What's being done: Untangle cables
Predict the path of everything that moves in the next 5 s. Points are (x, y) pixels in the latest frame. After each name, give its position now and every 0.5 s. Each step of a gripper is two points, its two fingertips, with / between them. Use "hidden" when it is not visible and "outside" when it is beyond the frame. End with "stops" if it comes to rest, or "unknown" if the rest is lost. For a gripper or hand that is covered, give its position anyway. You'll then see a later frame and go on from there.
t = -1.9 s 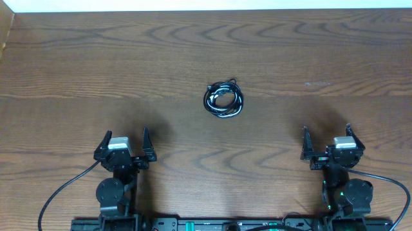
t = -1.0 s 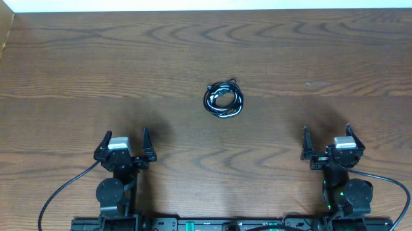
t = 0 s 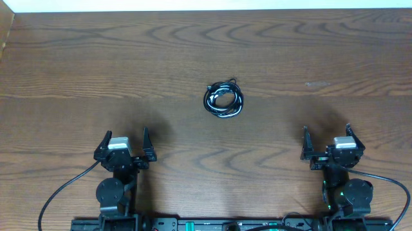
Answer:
robot's left gripper: (112, 133)/(145, 128) (112, 133)/(145, 128) (112, 133)/(145, 128) (115, 131)/(148, 128) (124, 118)/(158, 127) (105, 115)/(146, 132) (139, 47)/(171, 67) (170, 52)/(188, 64) (135, 75)/(164, 68) (125, 88)/(155, 78) (139, 90)/(167, 78)
robot's right gripper: (307, 130)/(344, 127) (306, 130)/(344, 127) (307, 130)/(344, 127) (307, 130)/(344, 127) (307, 130)/(344, 127) (307, 130)/(344, 127) (307, 130)/(344, 127) (307, 130)/(344, 127) (307, 130)/(344, 127) (307, 130)/(344, 127) (278, 146)/(298, 131)

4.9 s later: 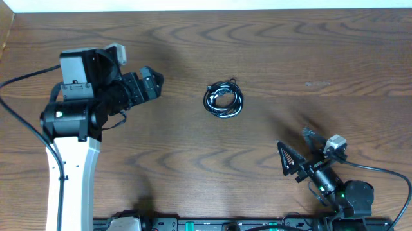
robot's left gripper: (133, 89)/(161, 77) (166, 100)/(195, 93) (178, 106)/(208, 103) (201, 78)/(229, 80) (210, 87)/(230, 90) (217, 88)/(233, 91) (220, 88)/(235, 93) (220, 89)/(234, 94) (222, 92)/(232, 95) (226, 93)/(228, 93) (227, 93)/(228, 94)
robot's right gripper: (280, 143)/(302, 132) (288, 150)/(313, 131) (286, 132)/(311, 125) (269, 130)/(287, 132) (263, 134)/(280, 133) (264, 133)/(282, 132) (264, 133)/(283, 132) (264, 133)/(283, 132) (264, 135)/(283, 134) stops

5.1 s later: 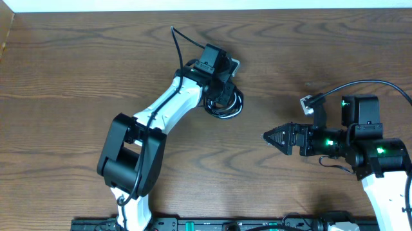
white cable: (224, 102) (231, 105) (238, 108) (244, 112) (249, 115) (246, 119) (238, 123) (238, 123) (238, 123) (243, 139) (248, 156)
long black cable: (224, 100) (234, 98) (242, 94) (250, 90) (257, 88) (254, 91) (241, 92) (248, 100) (248, 100) (249, 111) (251, 122)
short black cable: (224, 101) (232, 105) (239, 108) (245, 111) (250, 114) (245, 118) (239, 121) (239, 121) (239, 121) (244, 135) (248, 149)
robot's left gripper: (229, 93)/(230, 94) (237, 66)/(238, 66) (251, 42)/(252, 42) (272, 22)/(272, 23) (273, 25)/(274, 25) (261, 18)/(261, 18) (248, 26)/(248, 25) (276, 47)/(276, 47) (276, 47)/(276, 47) (245, 49)/(246, 49) (160, 65)/(161, 64)
robot's right gripper: (265, 135)/(284, 136) (265, 135)/(284, 135) (267, 131)/(288, 133) (266, 123)/(288, 125) (261, 113)/(277, 118) (269, 122)/(269, 122) (267, 106)/(284, 107) (264, 109)/(281, 100) (254, 113)/(260, 110) (265, 109)/(265, 109) (296, 110)/(296, 110)

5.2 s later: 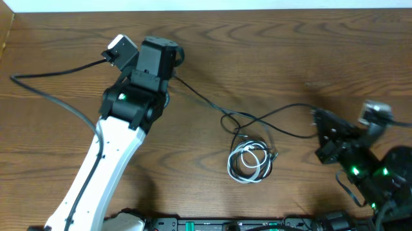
white cable: (250, 161) (252, 169) stops
long black cable: (251, 125) (287, 141) (289, 130) (269, 111) (267, 110) (272, 114) (276, 116) stops
short black cable: (249, 153) (262, 163) (264, 161) (255, 159) stops
robot's left gripper: (141, 66)/(142, 65) (126, 62)/(127, 61) (174, 72)/(182, 67) (176, 79)/(184, 75) (177, 81)/(185, 76) (201, 98)/(215, 93) (236, 128)/(251, 131) (253, 122)/(269, 126) (259, 123)/(273, 127) (264, 126)/(272, 128) (267, 124)/(273, 125)
robot's right gripper: (320, 114)/(320, 114) (359, 134)/(359, 134) (333, 83)/(333, 83) (310, 11)/(310, 11) (297, 39)/(297, 39) (305, 24)/(305, 24) (316, 27)/(316, 27) (320, 27)/(320, 27) (320, 29)/(320, 29) stops

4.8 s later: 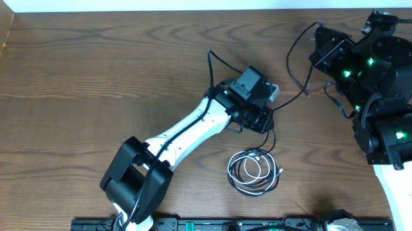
white cable: (254, 171) (254, 171) (254, 166) (216, 126) (189, 103) (184, 105) (193, 109) (201, 113) (245, 117) (270, 114) (277, 126)
long black cable: (276, 116) (276, 116) (278, 122) (248, 98) (219, 95) (205, 114) (209, 117) (214, 121) (222, 112) (211, 96) (177, 96)
short black cable: (254, 159) (254, 159) (257, 157) (233, 125) (209, 107) (199, 108) (207, 108) (214, 109) (243, 103) (277, 107) (279, 117)
robot's left gripper: (266, 124)/(273, 126) (270, 124)/(271, 124) (258, 102)/(259, 102) (215, 48)/(216, 48) (156, 28)/(157, 28) (179, 5)/(180, 5) (199, 7)/(199, 7) (199, 8)/(199, 8) (161, 0)/outside outside outside
robot's right gripper: (319, 31)/(319, 31) (318, 33)/(318, 33) (341, 73)/(341, 73) (341, 100)/(341, 100) (333, 103)/(345, 110) (256, 97)/(282, 99) (213, 101)/(234, 91) (213, 106)/(213, 106) (292, 118)/(292, 118) (342, 120)/(342, 120) (342, 118)/(342, 118)

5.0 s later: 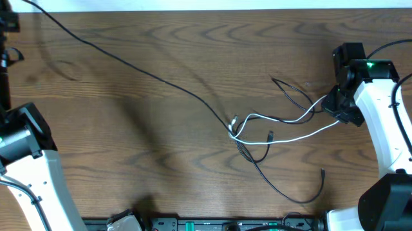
white cable: (277, 126) (255, 140) (245, 151) stops
long black cable: (177, 96) (173, 96) (173, 97) (173, 101) (173, 101) (173, 103) (176, 105) (184, 106) (198, 107) stops
robot's right gripper: (342, 118)/(342, 118) (292, 106)/(323, 116) (242, 112)/(270, 111) (233, 123)/(248, 123) (237, 138)/(240, 138) (266, 112)/(266, 112) (302, 79)/(307, 80) (195, 105)/(218, 92) (167, 108)/(187, 90) (175, 104)/(199, 87) (178, 98)/(204, 77)

